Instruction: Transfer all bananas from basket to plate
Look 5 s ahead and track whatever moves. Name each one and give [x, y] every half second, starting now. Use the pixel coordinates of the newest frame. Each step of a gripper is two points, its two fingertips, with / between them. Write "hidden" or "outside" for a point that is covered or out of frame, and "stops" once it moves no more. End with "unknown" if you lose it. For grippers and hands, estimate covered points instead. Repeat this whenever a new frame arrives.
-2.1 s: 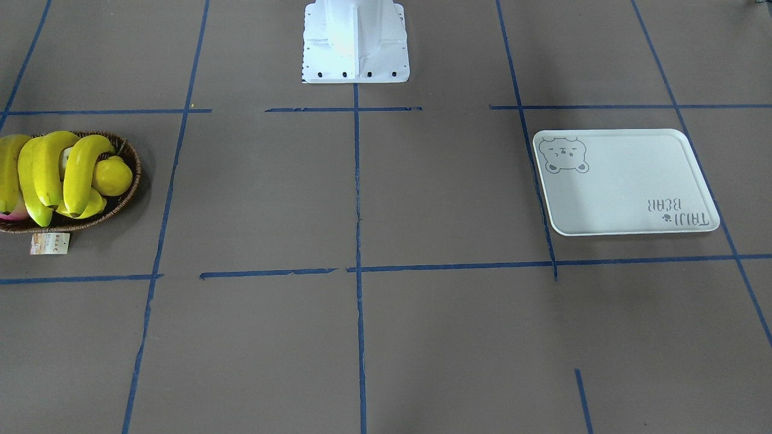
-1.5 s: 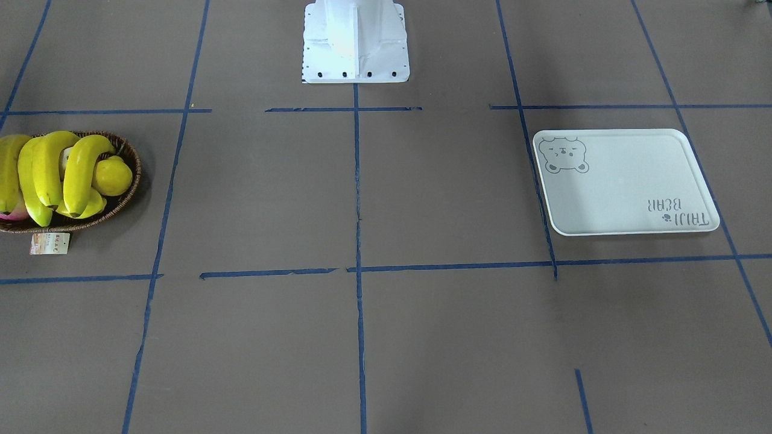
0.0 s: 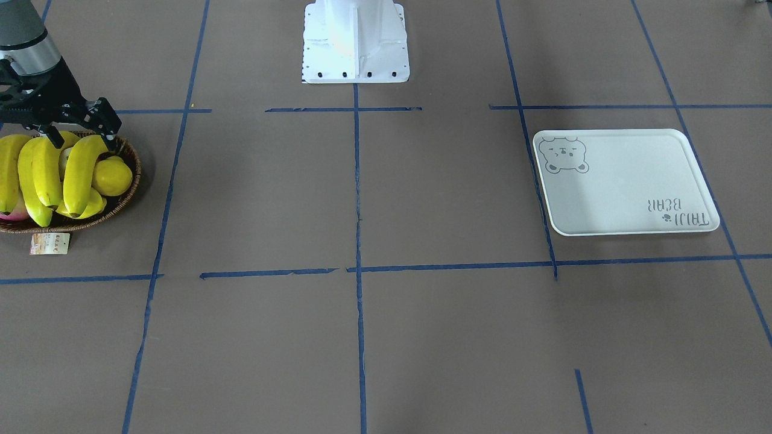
yellow banana: [82, 170] [82, 170] [82, 171] [81, 172] [78, 159] [99, 155] [146, 152] [237, 149] [329, 146] [369, 144] [395, 142]
robot's left gripper: outside outside outside outside outside/[770, 119] outside/[771, 136] outside/[766, 149] [712, 179]/[670, 163] [577, 179]/[538, 162] [490, 161]/[451, 140] [450, 152]/[411, 132]
robot's right gripper: [113, 148]/[64, 146] [113, 149]/[68, 146] [107, 151]/[78, 149] [103, 150]/[83, 149] [96, 131]/[75, 130] [117, 122]/[98, 123] [180, 141]/[161, 145] [284, 134]/[266, 138] [351, 122]/[334, 128] [396, 123]/[381, 132] [410, 115]/[396, 125]

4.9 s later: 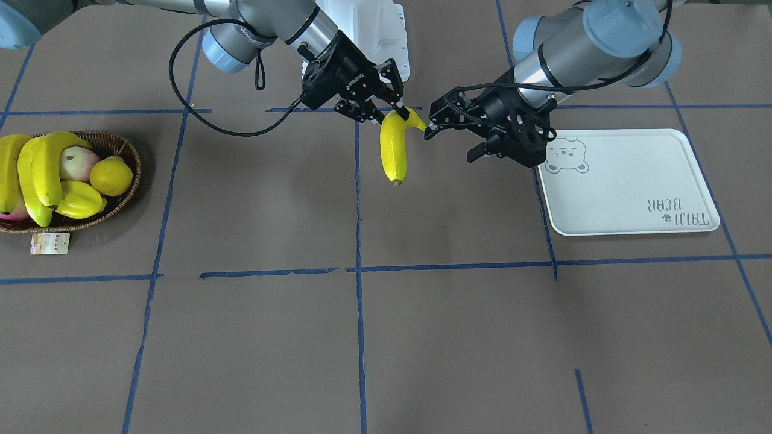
yellow banana: [394, 142] [399, 139] [402, 137] [410, 140] [427, 147] [445, 153] [506, 164] [591, 177] [669, 188] [682, 186] [695, 184]
robot's left gripper: [455, 154]/[416, 133] [427, 152]/[387, 133] [408, 153]/[379, 141] [405, 153]/[383, 143] [404, 153]/[388, 146] [429, 160]/[413, 155] [515, 183]/[500, 183] [634, 193]/[622, 198] [693, 203]/[683, 210] [705, 198]/[695, 204] [708, 193]/[698, 199]
robot's right gripper: [410, 116]/[395, 126] [414, 111]/[399, 121] [415, 110]/[400, 119] [414, 110]/[399, 120] [417, 108]/[394, 122] [410, 104]/[375, 126] [362, 109]/[328, 127] [319, 146]/[280, 152] [285, 142]/[241, 146] [258, 141]/[213, 144] [254, 142]/[209, 144]

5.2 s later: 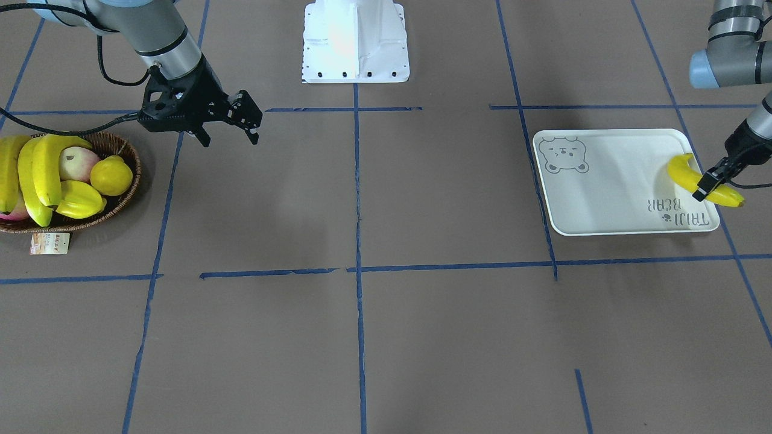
robot's left gripper: [708, 193]/[697, 199] [711, 186]/[687, 198] [685, 175]/[655, 181] [668, 173]/[636, 178] stops
robot's right gripper: [255, 142]/[211, 144] [252, 142]/[208, 146] [190, 139]/[142, 144] [121, 125]/[70, 133] [78, 126]/[29, 136] [60, 132]/[13, 143] [69, 140]/[24, 150] [71, 143]/[30, 153] [77, 144]/[42, 152] [82, 144]/[51, 152] [84, 145]/[57, 152]

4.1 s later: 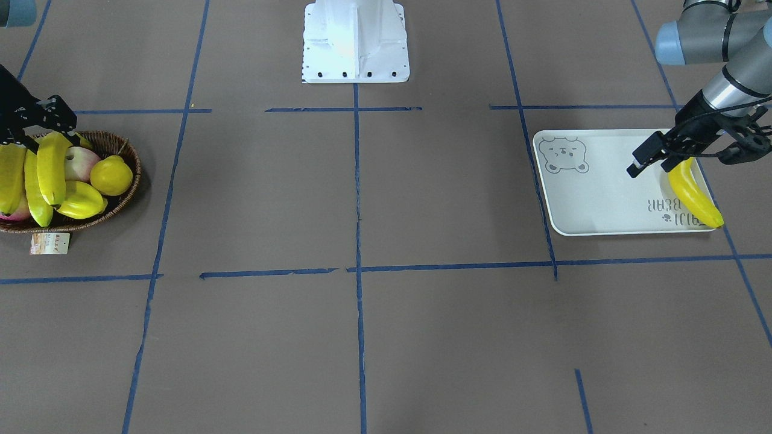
yellow banana: [54, 164] [55, 160] [57, 156] [58, 152] [91, 153] [128, 155] [175, 149] [242, 131] [308, 113] [358, 100] [360, 101]
robot's left gripper: [663, 170]/[631, 175] [662, 171]/[631, 175] [662, 171]/[630, 176] [662, 172]/[630, 176] [652, 173]/[620, 174] [582, 183]/[549, 173] [518, 172]/[486, 161] [474, 163]/[441, 151] [426, 154]/[391, 140] [392, 136]/[357, 123] [366, 127]/[336, 115]
robot's right gripper: [78, 144]/[44, 152] [83, 144]/[53, 152] [84, 145]/[58, 152] [82, 139]/[64, 144] [72, 124]/[56, 131] [128, 134]/[113, 141] [211, 137]/[196, 144] [291, 122]/[276, 130] [360, 89]/[346, 99] [380, 84]/[366, 95] [381, 84]/[368, 95]

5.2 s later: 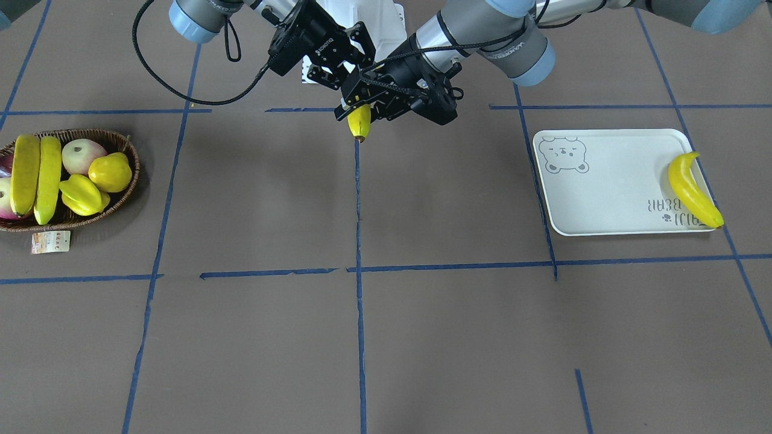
yellow banana: [361, 101] [364, 102] [366, 103] [387, 113] [430, 134] [482, 146] [538, 155] [588, 163] [621, 170] [655, 176] [669, 184]
robot's left gripper: [362, 125]/[335, 114] [352, 122]/[340, 117] [355, 123]/[343, 119] [368, 134]/[356, 130] [422, 162]/[410, 164] [502, 175]/[492, 182] [571, 184]/[564, 193] [616, 185]/[607, 193] [646, 202]/[637, 209] [670, 202]/[661, 208] [686, 204]/[672, 213]
robot's right gripper: [382, 84]/[368, 95] [382, 84]/[368, 94] [386, 75]/[356, 97] [370, 67]/[337, 92] [320, 68]/[288, 90] [268, 104]/[234, 116] [226, 127]/[187, 133] [205, 132]/[164, 137] stops

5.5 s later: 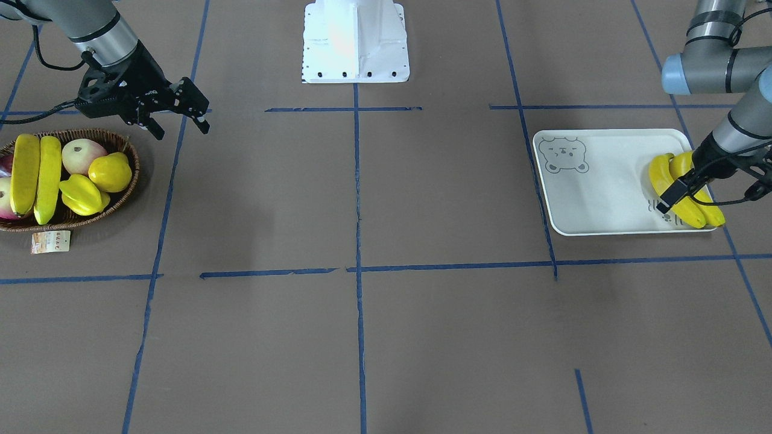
robot's left gripper: [687, 194]/[660, 210] [622, 176]/[590, 186] [597, 171]/[563, 178] stops
robot's right gripper: [207, 132]/[165, 138] [184, 137]/[140, 143] [108, 134]/[57, 144] [42, 142]/outside [34, 148]/outside [36, 150]/outside [42, 152]/outside [51, 158]/outside [47, 159]/[16, 165] [46, 159]/[27, 162] [41, 157]/[22, 160]

